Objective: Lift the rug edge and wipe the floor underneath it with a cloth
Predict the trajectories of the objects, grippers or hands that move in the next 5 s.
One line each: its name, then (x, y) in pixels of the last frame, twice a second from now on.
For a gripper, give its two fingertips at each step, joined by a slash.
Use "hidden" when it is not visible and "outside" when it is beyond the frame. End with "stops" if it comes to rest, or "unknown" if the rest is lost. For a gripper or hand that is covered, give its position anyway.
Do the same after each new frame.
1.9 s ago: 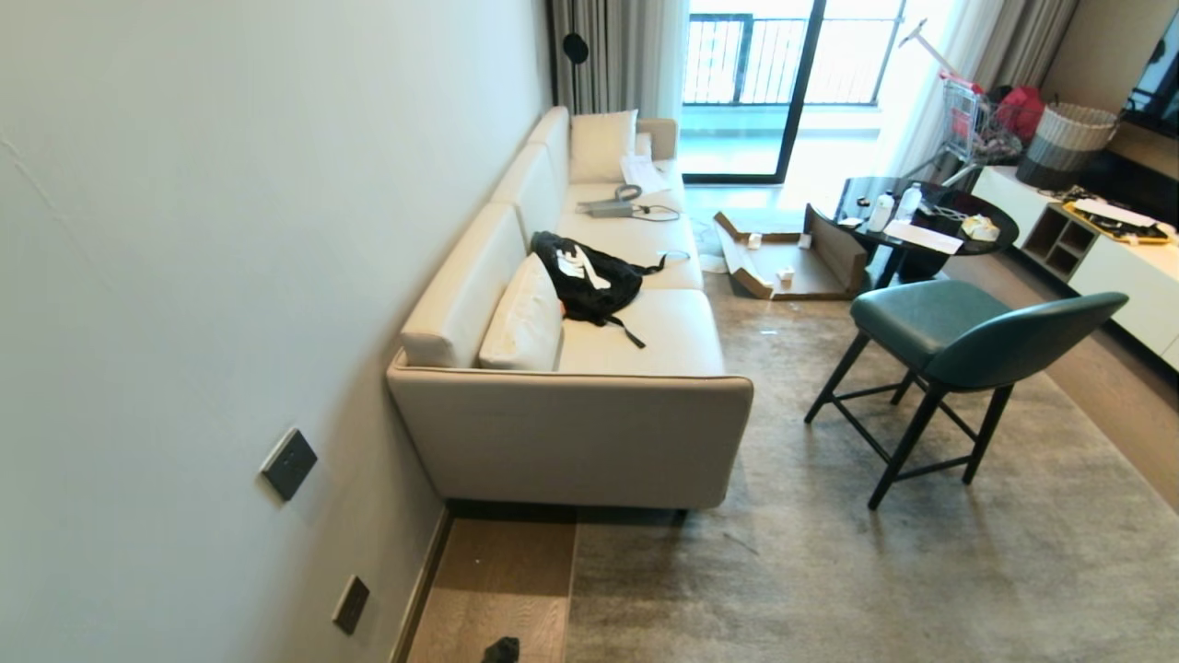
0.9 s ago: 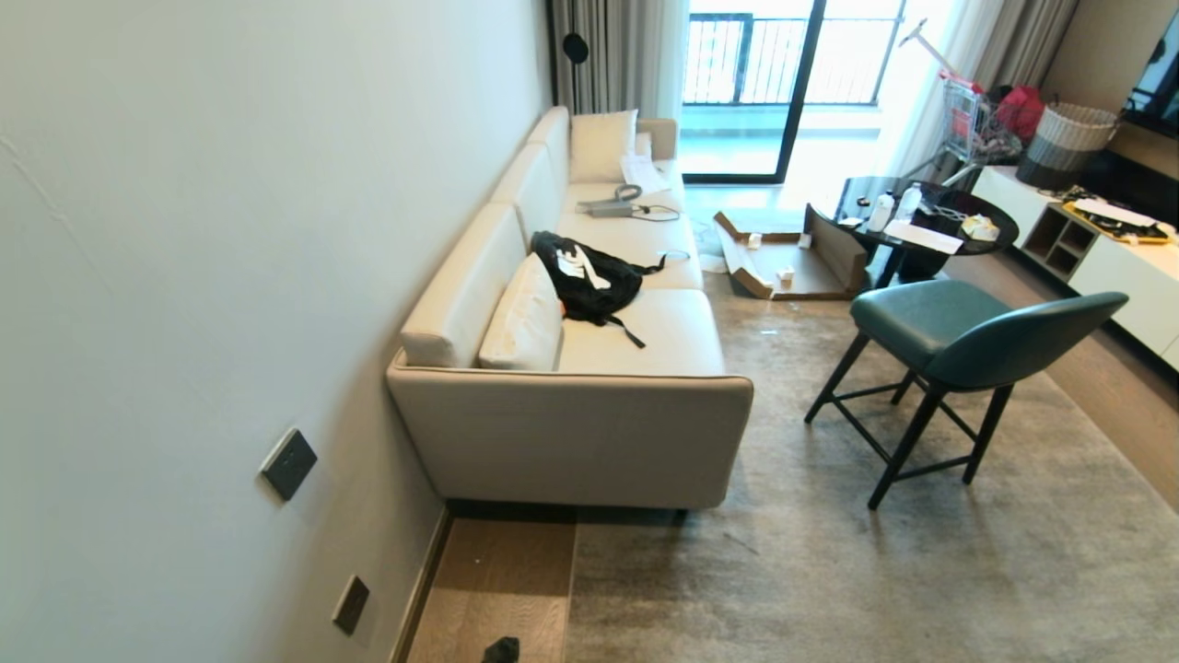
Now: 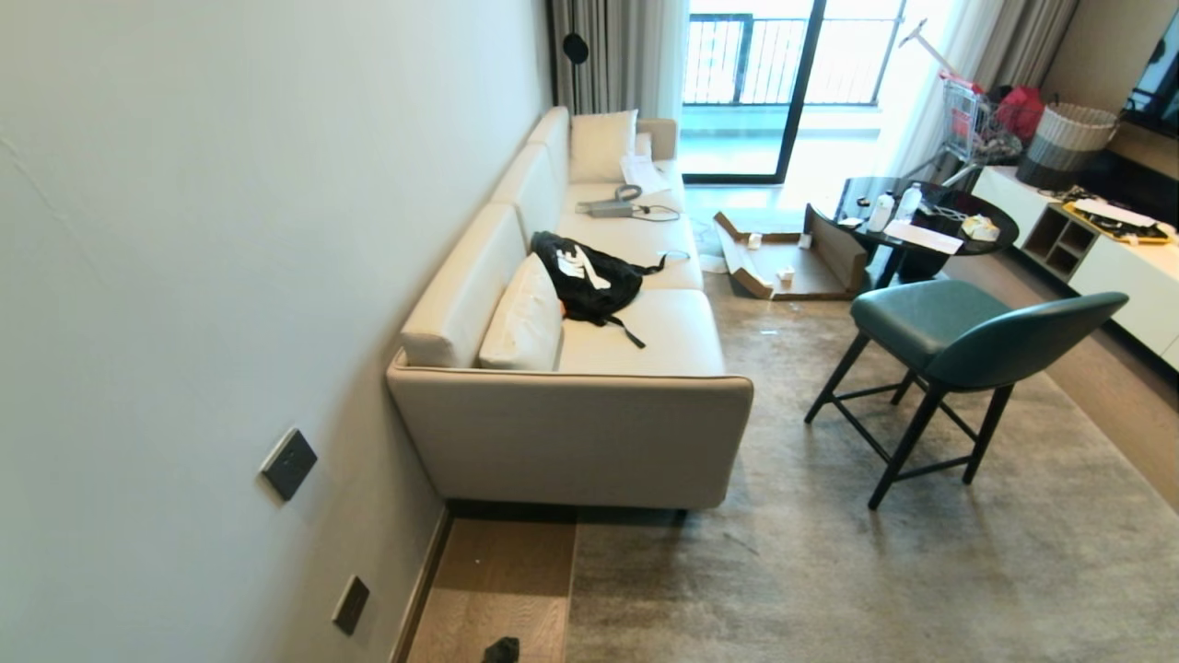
dark gray cloth: (501, 652) (501, 652) (500, 651) (499, 650) (495, 648) (492, 644) (488, 640) (482, 635) (473, 626) stops

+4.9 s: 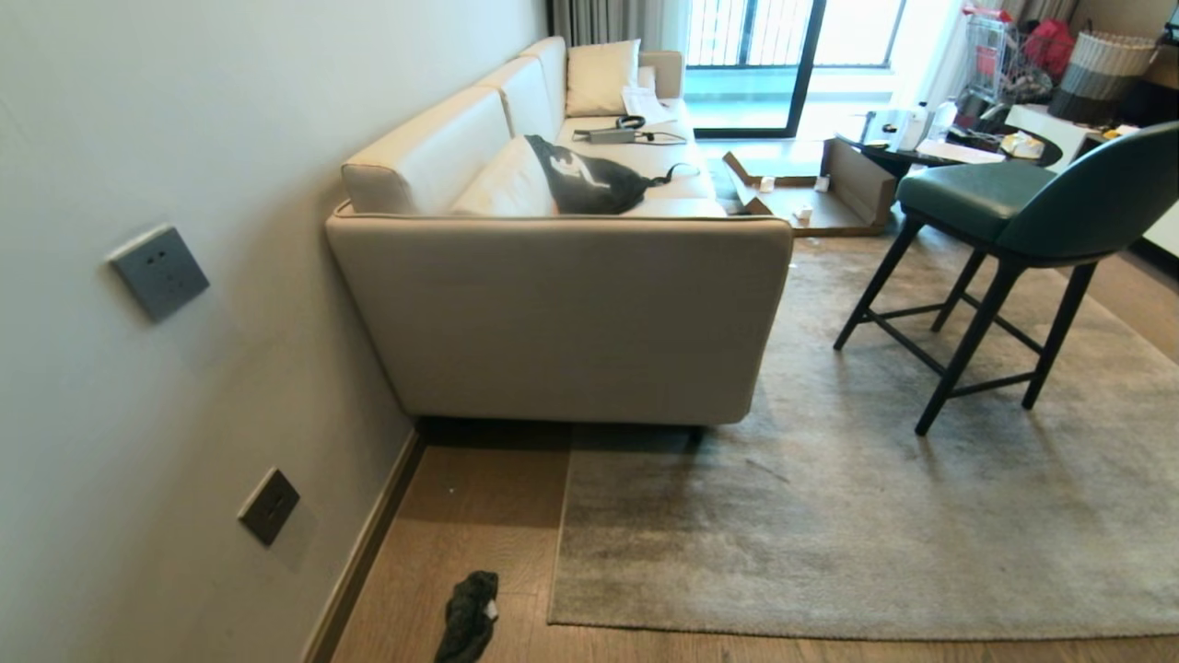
dark gray cloth: (468, 619) (468, 617) (468, 617) (467, 608) (467, 597) (466, 586) (464, 559) (461, 532) (457, 507) (451, 484) (445, 460)

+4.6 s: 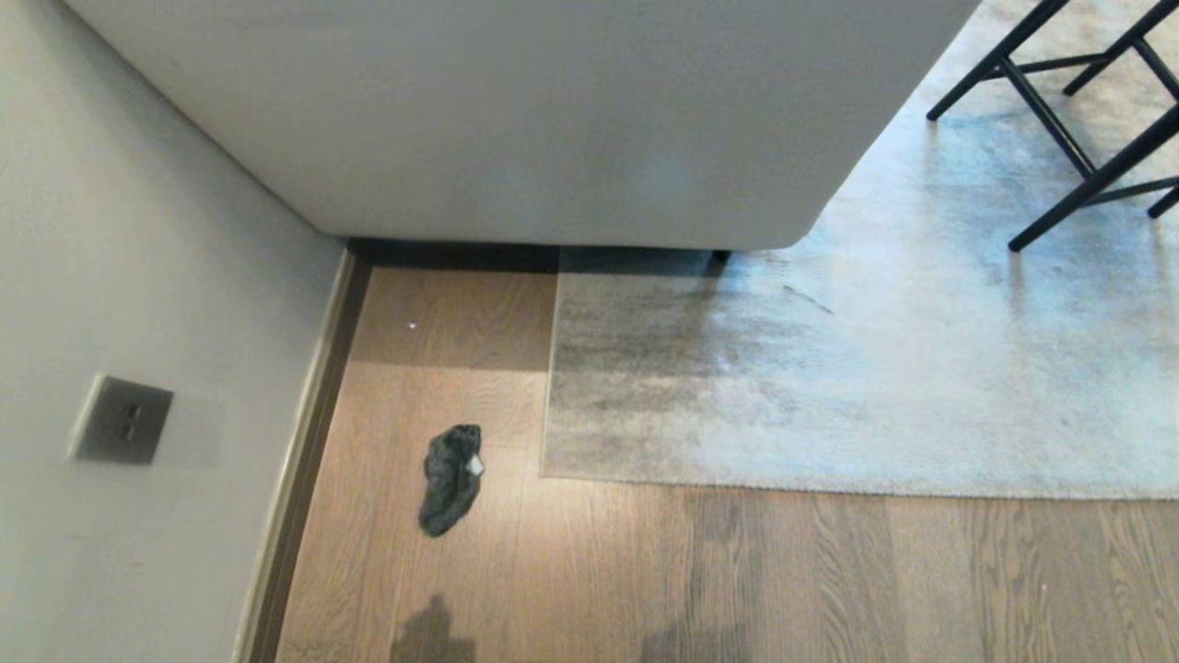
dark gray cloth: (449, 479) (443, 456) (435, 433) (423, 412) (409, 391) (393, 374) (376, 358) stops

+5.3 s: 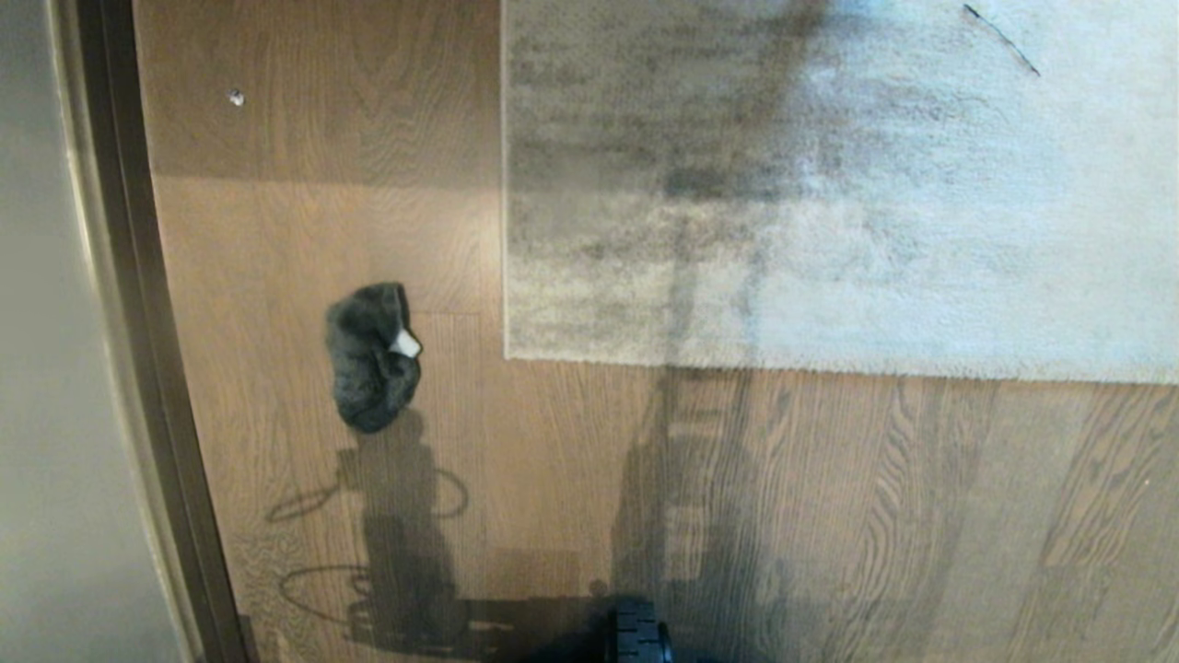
robot's left gripper: outside outside outside (136, 633)/(139, 632) (193, 593)/(196, 592) (239, 562)/(242, 562) (283, 498)/(286, 498) (302, 457)/(305, 457) (313, 443)/(315, 442) (324, 406)/(326, 406) (316, 398)/(357, 392)

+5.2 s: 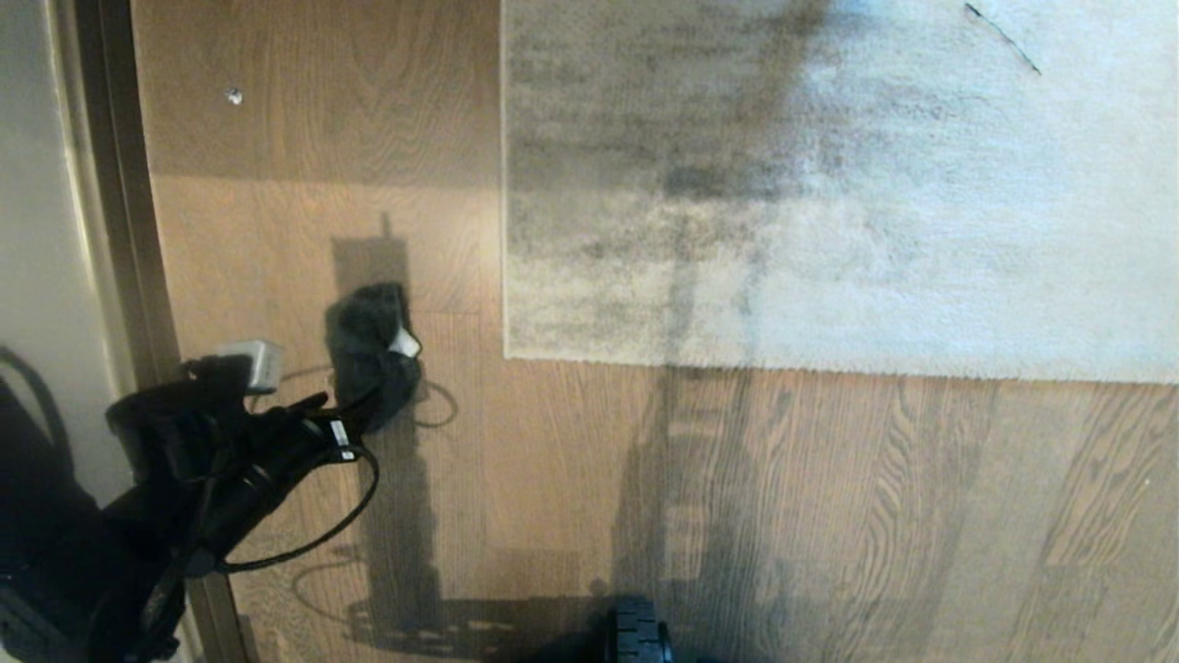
robot's left gripper: (322, 402)/(376, 395) (346, 412)/(415, 406) (352, 413)/(426, 409) (354, 409)/(430, 404) (354, 404)/(431, 399) (335, 378)/(412, 371) (312, 376)/(392, 369) (314, 376)/(393, 369) (317, 378)/(395, 372) (336, 376)/(372, 372) (343, 376)/(346, 375)

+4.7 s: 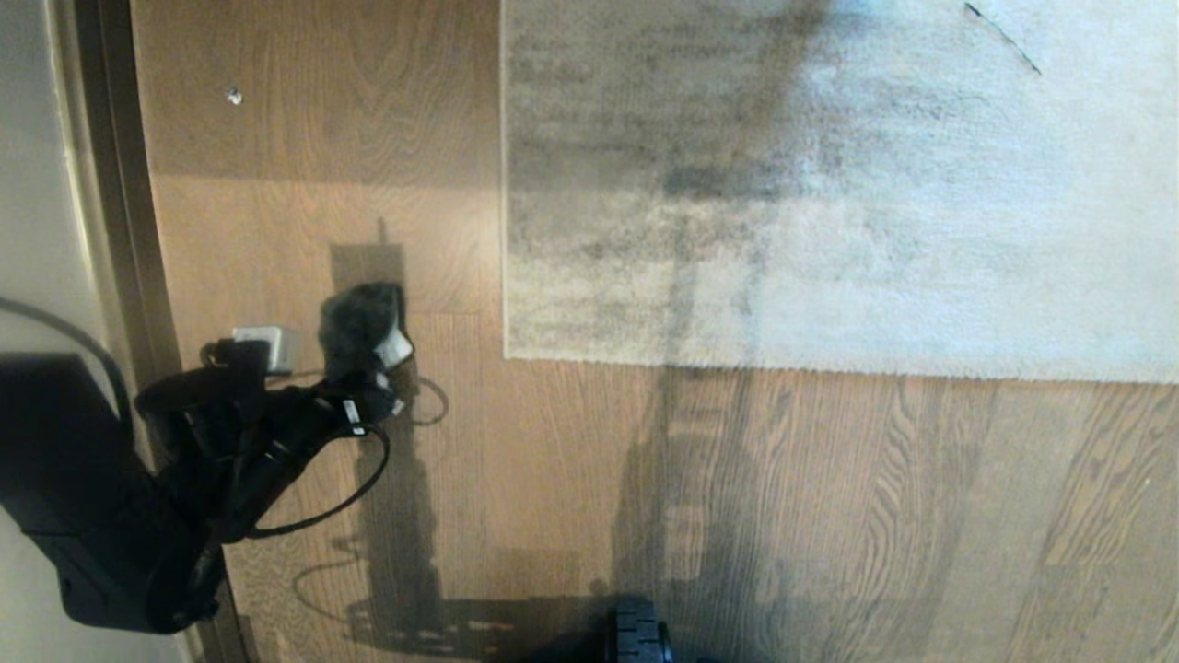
dark gray cloth: (365, 350) (357, 353) (326, 371) (274, 392) (192, 449) (146, 511) (127, 566) (120, 587) stops
robot's left gripper: (350, 375)/(353, 375) (338, 378)/(341, 378) (305, 401)/(308, 401) (248, 428)/(252, 428) (168, 485)/(173, 485) (29, 660)/(35, 659) outside stops

